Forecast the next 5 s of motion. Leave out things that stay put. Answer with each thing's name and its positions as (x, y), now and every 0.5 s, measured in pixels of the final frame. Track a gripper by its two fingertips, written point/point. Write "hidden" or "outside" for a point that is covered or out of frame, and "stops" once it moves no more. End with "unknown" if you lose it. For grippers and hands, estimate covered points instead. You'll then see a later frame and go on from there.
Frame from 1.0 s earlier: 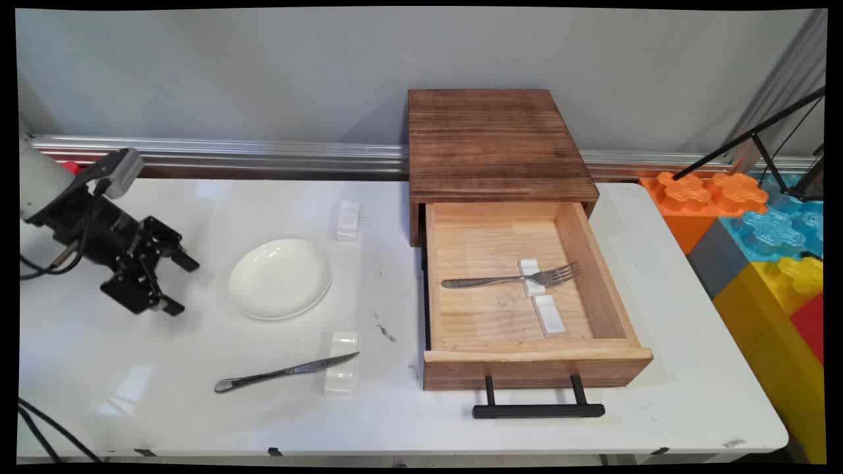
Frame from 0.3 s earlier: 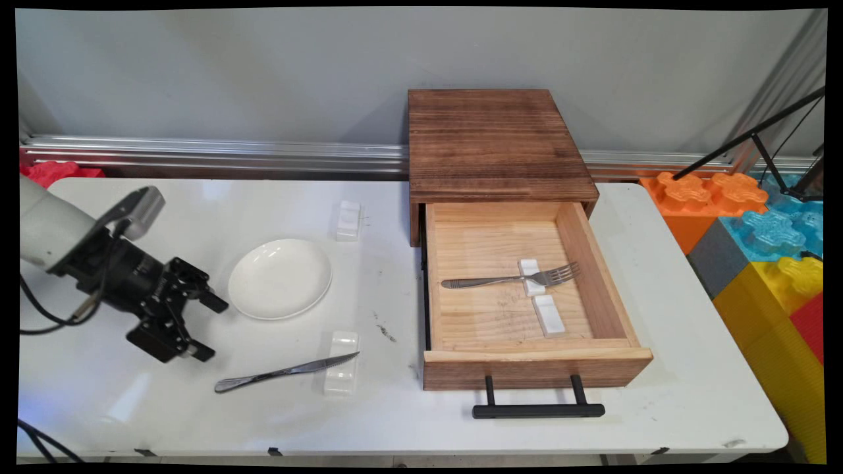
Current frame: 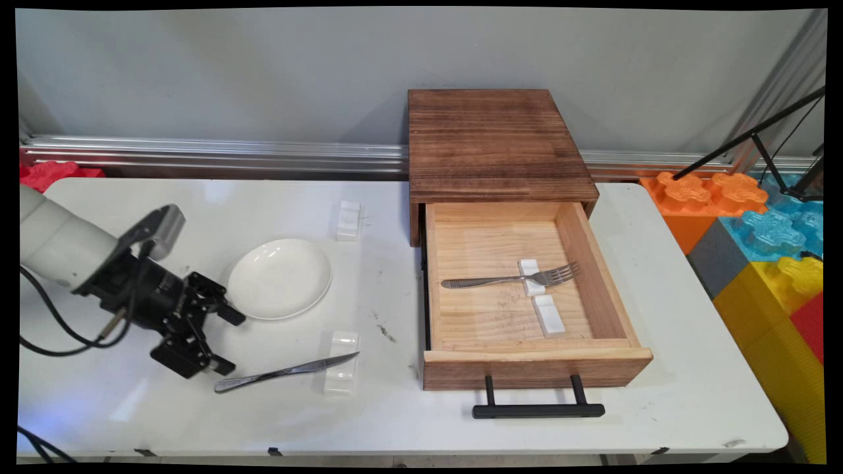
silver table knife: (287, 371) (287, 371) (287, 371) (287, 373) (287, 371) (286, 361) (295, 330) (333, 285) (378, 256) (425, 247) (460, 246)
black robot gripper: (232, 369)/(242, 320) (255, 388)/(263, 336) (269, 394)/(275, 342) (273, 386)/(278, 359) (277, 378)/(281, 368) (277, 367)/(281, 358) (285, 336)/(291, 327) (320, 292)/(325, 282) (365, 264)/(369, 254) (413, 256)/(417, 245) (448, 255)/(452, 245)

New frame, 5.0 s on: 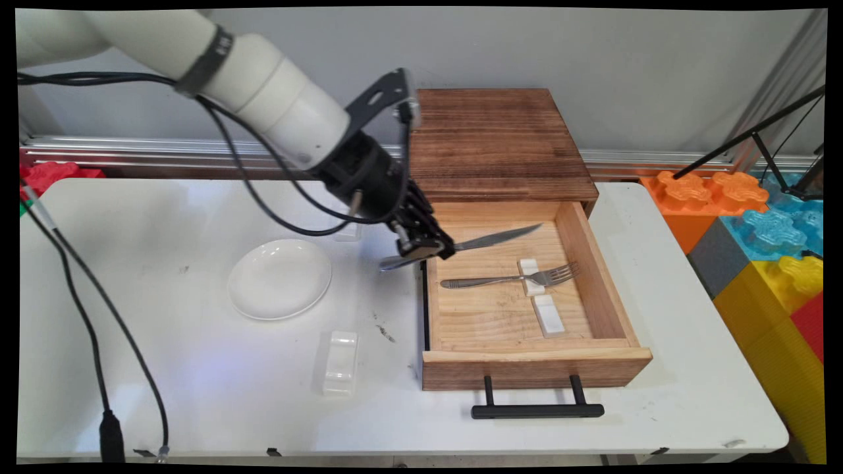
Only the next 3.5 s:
silver table knife: (460, 246) (504, 259) (515, 275) (524, 292) (529, 306) (524, 311) (518, 317) (515, 320)
black robot gripper: (448, 255)/(452, 245) (492, 267)/(496, 256) (505, 283)/(508, 272) (514, 299)/(518, 289) (521, 313)/(524, 303) (516, 321)/(517, 307) (512, 329)/(511, 311) (510, 333)/(507, 313)

